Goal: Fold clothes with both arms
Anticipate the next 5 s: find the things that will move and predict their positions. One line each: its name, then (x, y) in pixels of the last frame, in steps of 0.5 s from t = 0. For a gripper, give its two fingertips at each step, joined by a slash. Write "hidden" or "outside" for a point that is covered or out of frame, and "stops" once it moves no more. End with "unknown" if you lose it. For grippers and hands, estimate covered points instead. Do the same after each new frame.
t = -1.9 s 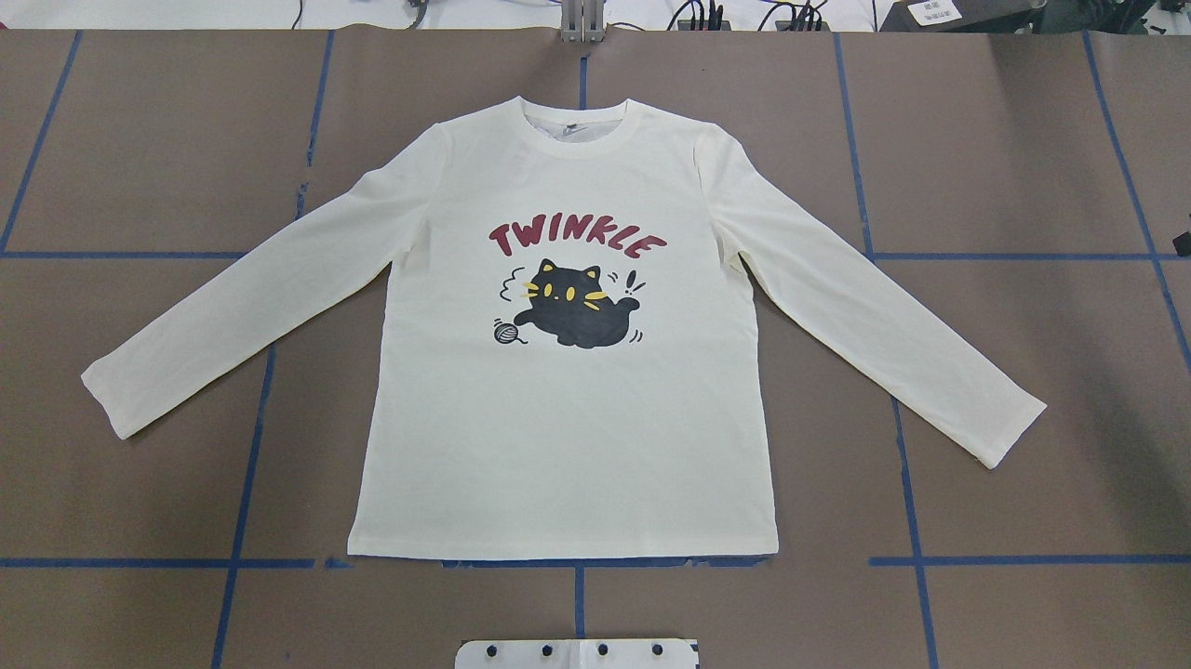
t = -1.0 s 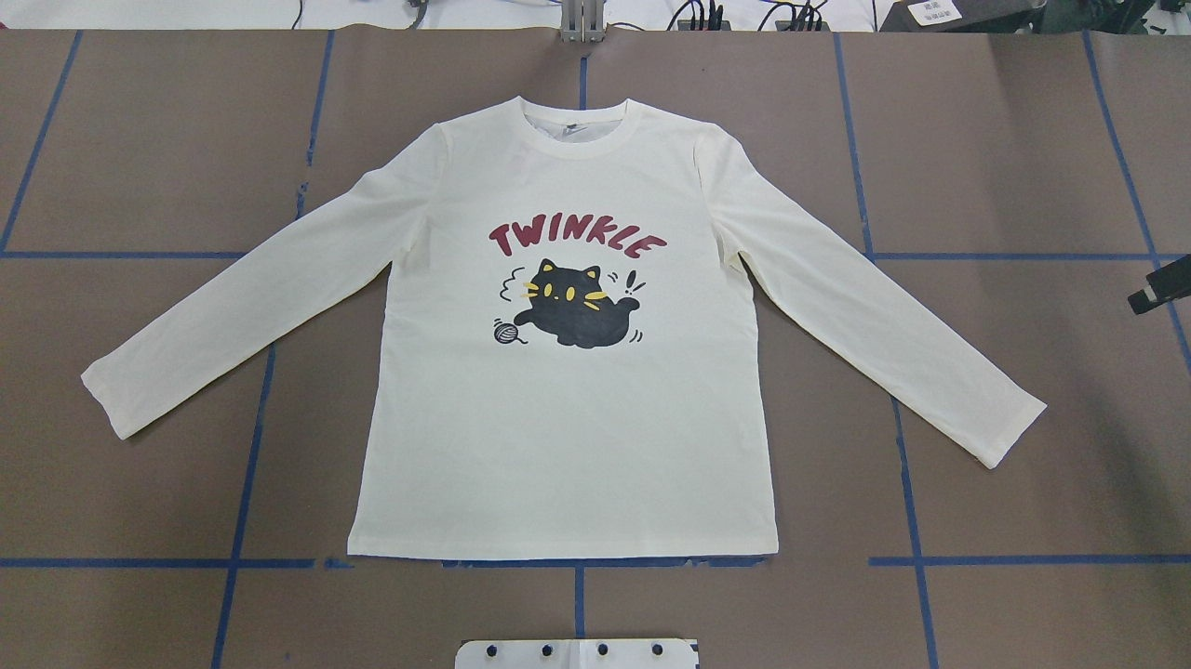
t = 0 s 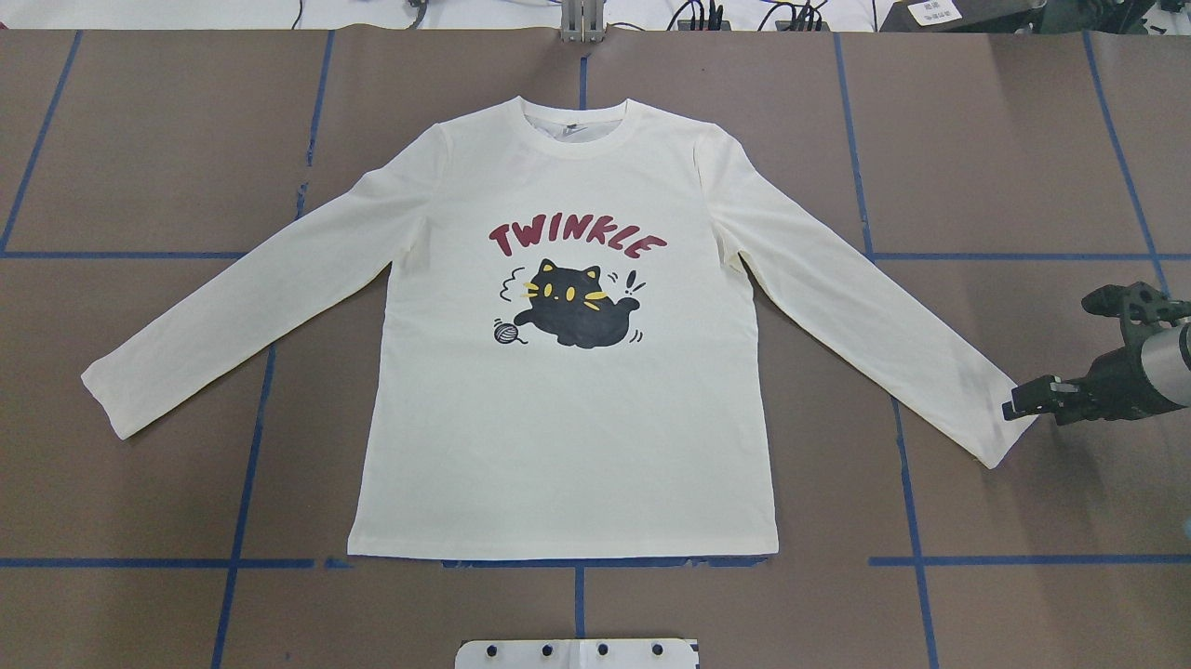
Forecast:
white long-sleeve shirt: (569, 329) (569, 329) (568, 329) (553, 325) (532, 329) stops
robot's left gripper: outside outside outside outside outside outside outside (9, 373)/(70, 379) (50, 388)/(104, 393) (70, 377)/(117, 383) (73, 376)/(113, 381)
robot's right gripper: (1003, 414)/(1055, 419) (1024, 419)/(1033, 420) (1010, 384)/(1010, 384) (791, 286)/(792, 286) (477, 273)/(477, 273) (382, 287)/(385, 288) (347, 243)/(406, 270) (535, 218)/(602, 256) (640, 223)/(705, 259) (656, 227)/(720, 263) (664, 232)/(728, 268)

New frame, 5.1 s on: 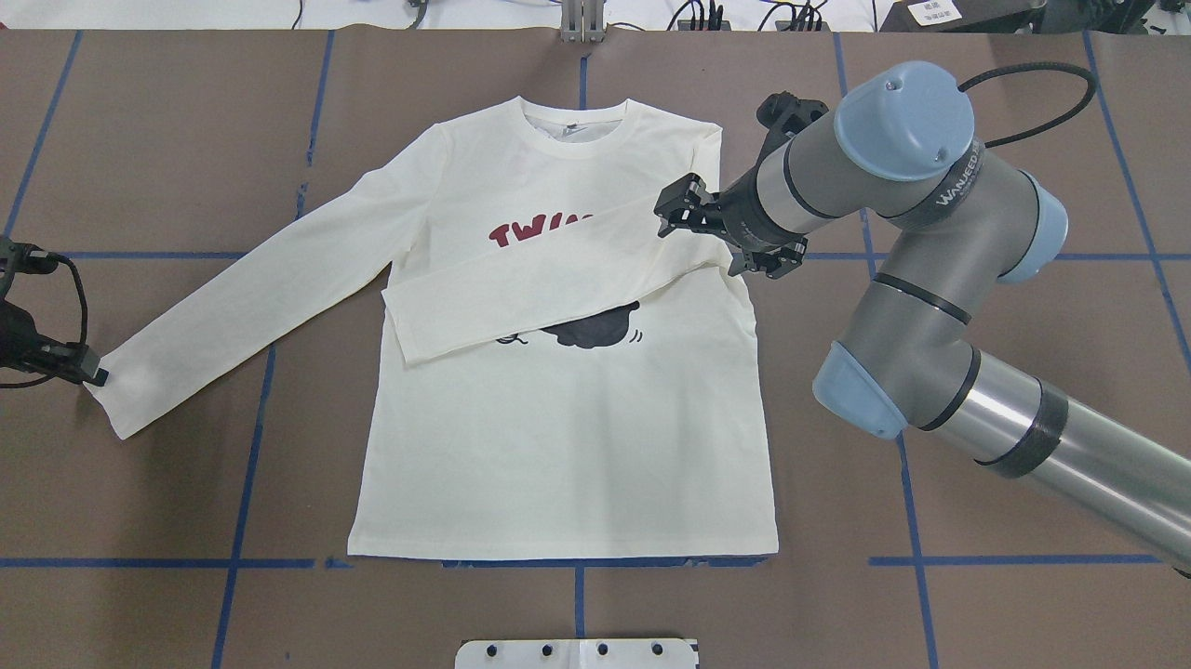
white long-sleeve shirt: (530, 331) (532, 331) (546, 329) (563, 331) (566, 333) stops
robot's left gripper: (77, 376)/(111, 380) (112, 375)/(113, 376) (237, 273)/(238, 272) (547, 256)/(549, 256) (746, 292)/(748, 291) (669, 302)/(716, 289) (459, 292)/(506, 284) (427, 301)/(473, 292) (425, 305)/(475, 295) (425, 306)/(476, 295) (422, 355)/(468, 338)
robot's right gripper: (665, 232)/(729, 268) (679, 238)/(743, 274) (785, 245)/(852, 275) (894, 231)/(961, 253) (906, 228)/(973, 251) (876, 245)/(944, 266) (744, 382)/(810, 407) (715, 495)/(773, 523) (733, 526)/(781, 548) (760, 540)/(774, 546) (763, 546)/(764, 547)

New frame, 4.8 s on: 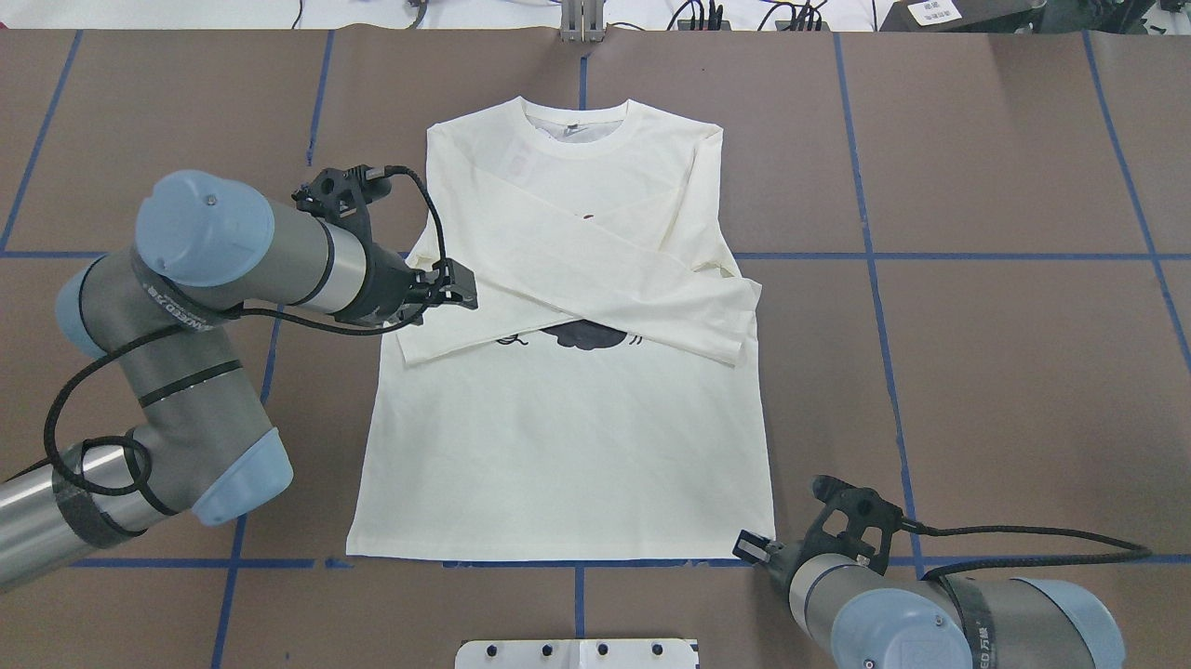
white long-sleeve shirt: (571, 338) (571, 338) (571, 338) (571, 338) (571, 338) (571, 338) (571, 338) (573, 345) (587, 400) (591, 359) (590, 300)
robot's left gripper: (424, 319)/(474, 304) (386, 468)/(432, 448) (358, 555)/(402, 534) (350, 561)/(393, 541) (354, 558)/(384, 544) (358, 558)/(375, 550) (365, 553)/(366, 553) (367, 562)/(368, 562) (380, 637)/(380, 636) (408, 486)/(409, 485) (416, 294)/(417, 293)
robot's right gripper: (766, 548)/(768, 549) (759, 536)/(761, 537) (760, 534)/(762, 535) (761, 533)/(762, 534) (761, 533)/(763, 534) (760, 533)/(762, 534) (760, 534)/(762, 535) (764, 536)/(766, 537) (820, 590)/(821, 591) (778, 432)/(780, 433) (769, 247)/(770, 248)

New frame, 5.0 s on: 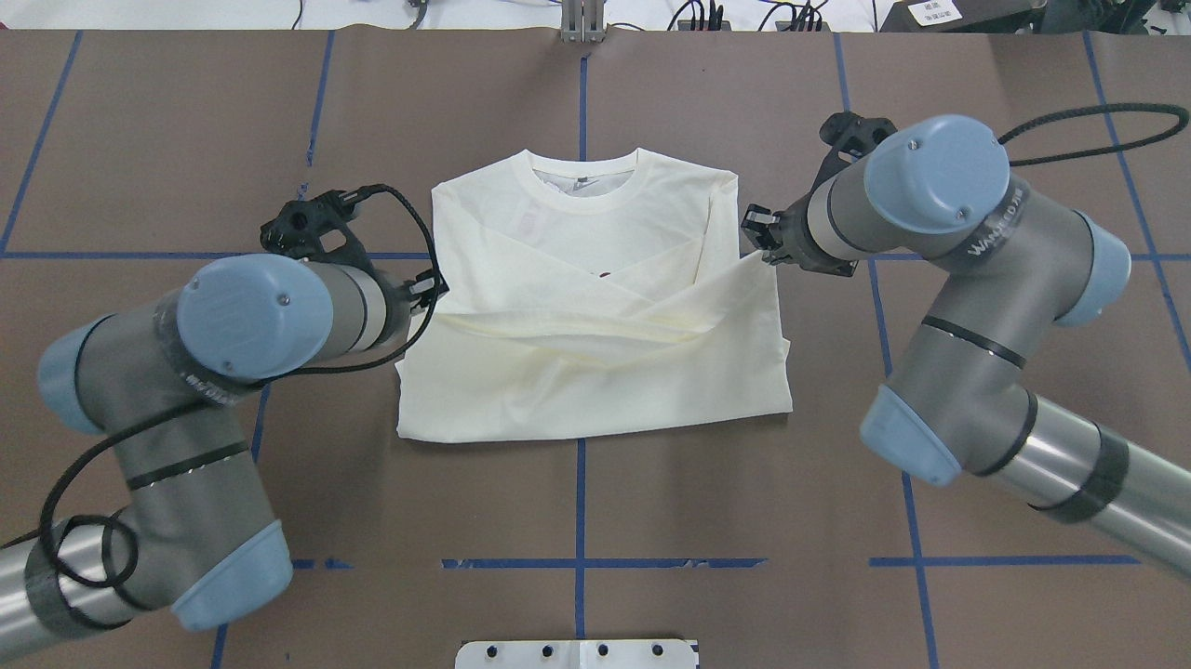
white long-sleeve shirt: (590, 301) (589, 282) (587, 271) (584, 267) (583, 266) (583, 266) (583, 266) (583, 266) (618, 301) (695, 435) (703, 450)
robot's left gripper: (417, 302)/(418, 301) (416, 218)/(417, 218) (408, 186)/(408, 185) (395, 183)/(399, 181) (357, 179)/(390, 167) (339, 195)/(374, 183) (339, 195)/(374, 183) (334, 197)/(369, 185) (335, 198)/(370, 186) (359, 211)/(394, 198) (447, 370)/(487, 348)
robot's right gripper: (767, 254)/(769, 255) (758, 190)/(760, 191) (742, 180)/(743, 181) (731, 180)/(734, 181) (709, 191)/(746, 207) (736, 301)/(778, 324) (745, 330)/(784, 354) (762, 343)/(766, 345) (784, 418)/(787, 420) (805, 655)/(814, 658) (779, 525)/(845, 563)

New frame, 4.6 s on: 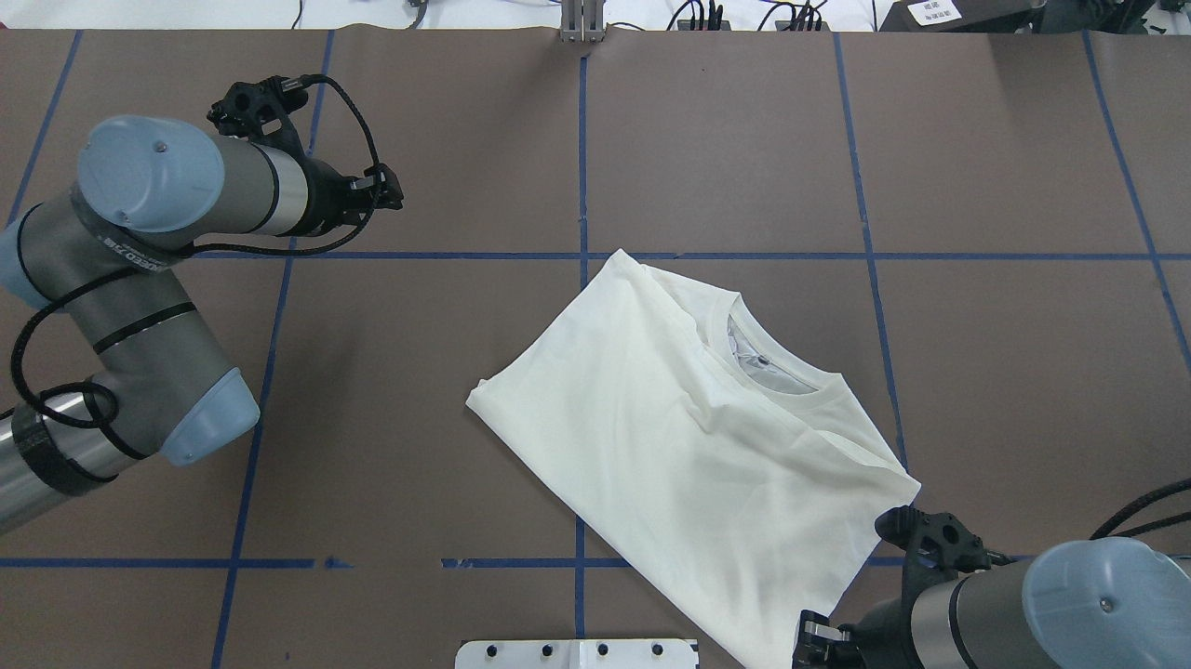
white long-sleeve shirt: (703, 450) (703, 450) (703, 450) (689, 441) (661, 424) (633, 404) (576, 324) (556, 297) stops
robot's left gripper: (365, 219)/(401, 205) (458, 393)/(498, 370) (486, 471)/(525, 449) (488, 439)/(523, 419) (483, 404)/(500, 395) (445, 302)/(448, 301) (456, 155)/(459, 153) (444, 155)/(458, 146) (393, 194)/(424, 176) stops
robot's right gripper: (800, 657)/(820, 665) (778, 494)/(845, 536) (777, 349)/(838, 396) (779, 341)/(839, 389) (778, 340)/(838, 388) (778, 341)/(838, 389) (739, 341)/(799, 388) (664, 338)/(723, 380) (637, 362)/(681, 383) (626, 369)/(667, 382) (623, 376)/(675, 384)

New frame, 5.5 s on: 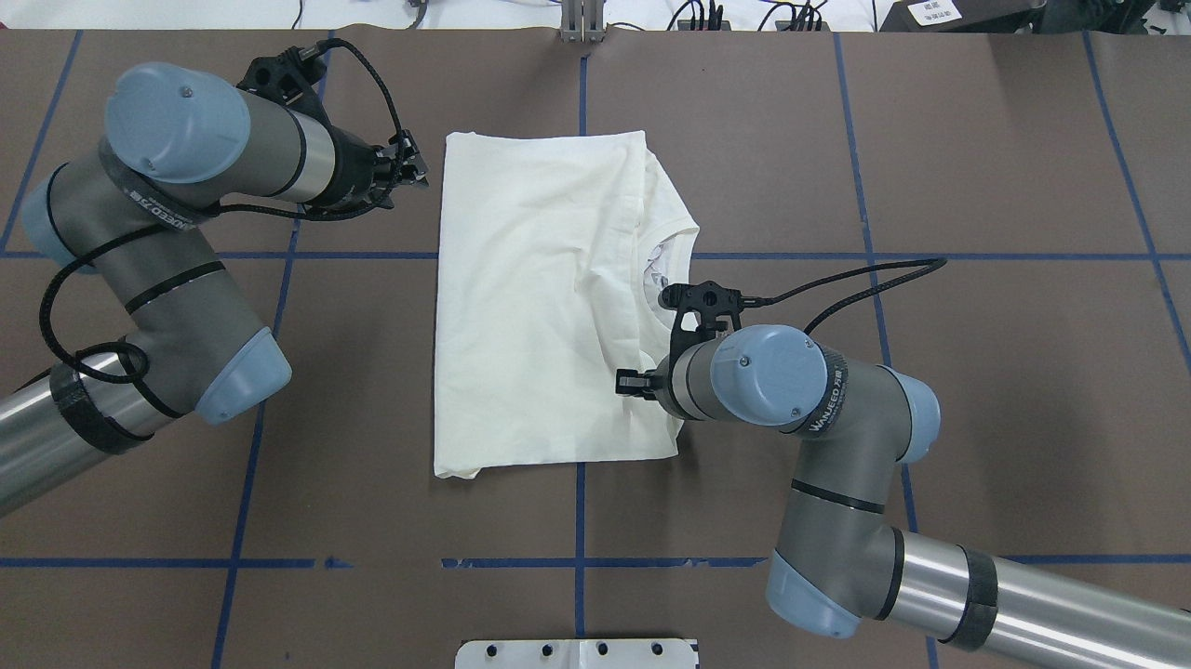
white long-sleeve shirt: (556, 299) (556, 299) (569, 305) (571, 307) (571, 307) (571, 307) (573, 309) (585, 327) (603, 356) (608, 364) (608, 364)
robot's left gripper: (392, 199)/(424, 180) (394, 199)/(425, 180) (394, 198)/(426, 179) (395, 198)/(427, 179) (396, 198)/(428, 179) (396, 197)/(429, 177) (397, 196)/(429, 177) (428, 256)/(459, 235) (464, 458)/(495, 434) (467, 543)/(500, 522) (464, 546)/(497, 525)
robot's right gripper: (631, 389)/(669, 391) (650, 389)/(652, 390) (673, 394)/(677, 394) (657, 388)/(705, 395) (661, 396)/(716, 416) (669, 423)/(704, 437) (684, 435)/(687, 436) (704, 468)/(707, 470) (707, 508)/(710, 510) stops

